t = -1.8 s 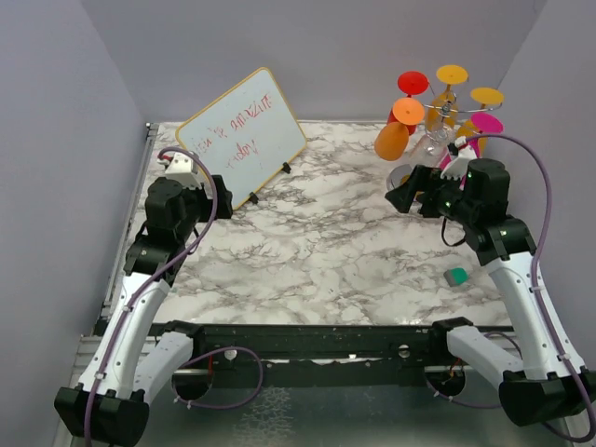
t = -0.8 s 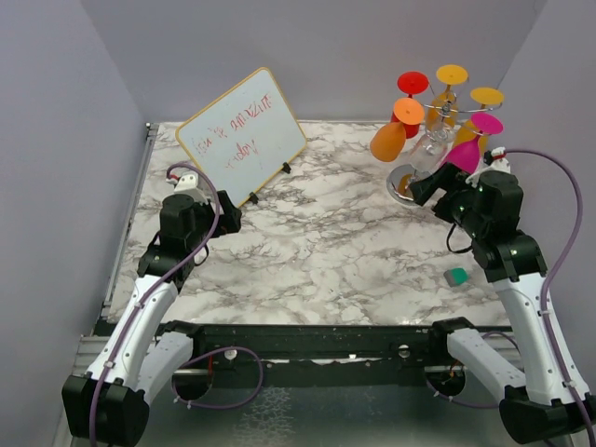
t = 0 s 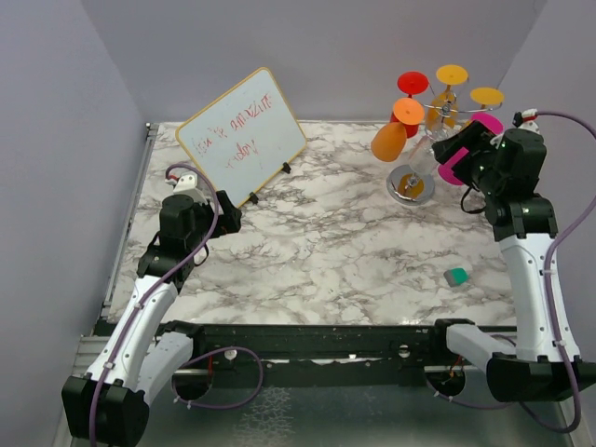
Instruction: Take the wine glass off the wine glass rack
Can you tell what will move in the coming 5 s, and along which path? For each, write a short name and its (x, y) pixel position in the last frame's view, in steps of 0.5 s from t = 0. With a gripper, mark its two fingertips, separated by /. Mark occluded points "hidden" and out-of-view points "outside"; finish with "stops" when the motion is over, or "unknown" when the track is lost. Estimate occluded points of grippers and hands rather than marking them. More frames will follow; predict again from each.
robot's right gripper: (436, 144)/(459, 162) (439, 133)/(454, 149) (441, 130)/(451, 143) (442, 132)/(447, 141) (445, 132)/(449, 140) (447, 134)/(448, 138) (446, 133)/(447, 135) (440, 135)/(440, 137) (440, 134)/(439, 135) (439, 129)/(438, 131) (445, 125)/(445, 126)

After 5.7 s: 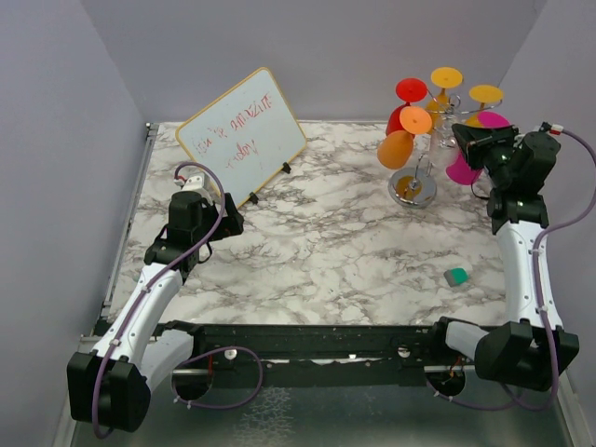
clear wine glass: (444, 143) (446, 146) (446, 147) (450, 147) (457, 150) (458, 149) (460, 150) (465, 154) (470, 160) (474, 165) (471, 175)
orange wine glass: (402, 140) (404, 145) (404, 150) (407, 149) (412, 157) stops
robot's right gripper: (457, 126)/(457, 127) (462, 134)/(462, 136) (462, 132)/(461, 134) (468, 133)/(468, 134) (477, 136)/(476, 137) (471, 134)/(471, 136) (474, 134)/(474, 136) (481, 137)/(481, 139) (485, 143)/(484, 145) (490, 146)/(490, 148) (486, 160)/(485, 161)

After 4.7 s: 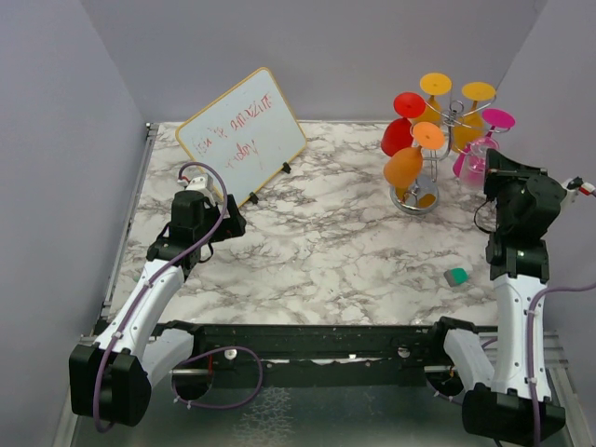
clear wine glass: (476, 167) (468, 181) (433, 199) (398, 210) (375, 215) (339, 217) (303, 220) (303, 232) (303, 243) stops
robot's left gripper: (215, 226)/(245, 221) (216, 226)/(246, 221) (226, 224)/(254, 222) (259, 222)/(278, 226) (254, 218)/(273, 222) (278, 223)/(287, 233) (292, 237)/(297, 243) (295, 232)/(297, 238) (299, 255)/(300, 260) (305, 265)/(305, 265) (306, 263)/(306, 263)
robot's right gripper: (492, 151)/(492, 152) (480, 167)/(480, 168) (436, 187)/(436, 188) (397, 205)/(397, 205) (376, 214)/(377, 214) (328, 237)/(329, 236) (293, 220)/(294, 219) (296, 227)/(297, 227) (302, 246)/(303, 245) (303, 252)/(303, 251) (307, 267)/(309, 259)

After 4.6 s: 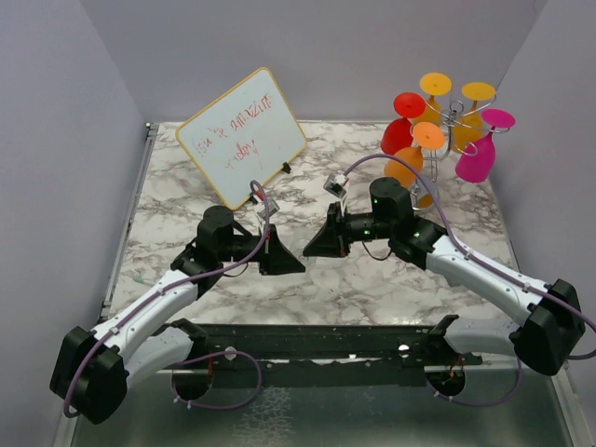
clear wine glass: (304, 245) (303, 244) (303, 246) (307, 249) (315, 246) (319, 243) (318, 245) (317, 247) (314, 253) (311, 254) (292, 246)
robot's left gripper: (306, 266)/(306, 266) (306, 262)/(306, 263) (307, 264)/(307, 265) (305, 260)/(309, 270) (290, 245)/(306, 261) (285, 212)/(302, 227) (303, 213)/(307, 230) (313, 228)/(314, 241) (315, 252)/(315, 252) (313, 256)/(313, 257) (302, 245)/(303, 246)
robot's right gripper: (303, 253)/(304, 252) (308, 268)/(309, 261) (306, 263)/(306, 263) (309, 267)/(309, 266) (317, 265)/(317, 265) (328, 270)/(328, 269) (327, 270)/(327, 269) (326, 272)/(326, 271) (325, 275)/(325, 274) (326, 279)/(324, 263) (330, 269)/(332, 249)

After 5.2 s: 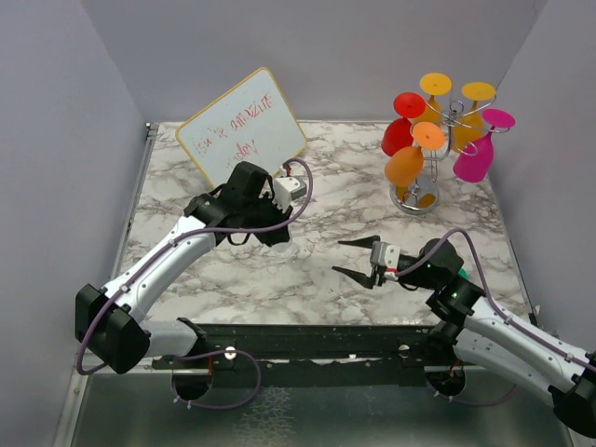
clear wine glass: (278, 241) (262, 227) (246, 218) stops
robot's left gripper: (288, 238)/(289, 238) (265, 221)/(266, 221) (248, 211)/(249, 211) (251, 210)/(252, 210) (247, 209)/(258, 210) (242, 201)/(266, 204) (224, 220)/(253, 223) (213, 218)/(244, 219) stops
robot's right gripper: (332, 267)/(337, 243) (340, 236)/(352, 220) (344, 223)/(359, 212) (349, 220)/(366, 211) (353, 218)/(371, 211) (360, 199)/(382, 191) (379, 172)/(409, 169) (407, 128)/(444, 131) (428, 151)/(454, 162) (432, 138)/(448, 153) (434, 139)/(445, 151)

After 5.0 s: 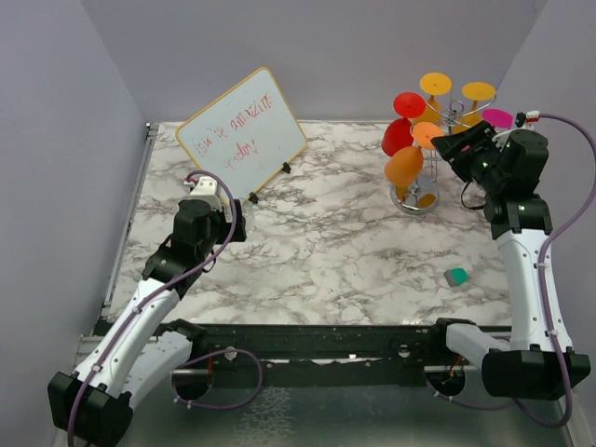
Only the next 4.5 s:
robot's right gripper: (434, 140)/(445, 152) (431, 138)/(436, 148) (433, 141)/(436, 147) (435, 139)/(436, 142) (436, 138)/(436, 139) (436, 137)/(436, 137) (432, 139)/(432, 141) (437, 132)/(440, 139) (437, 140)/(443, 152) (434, 141)/(438, 154)

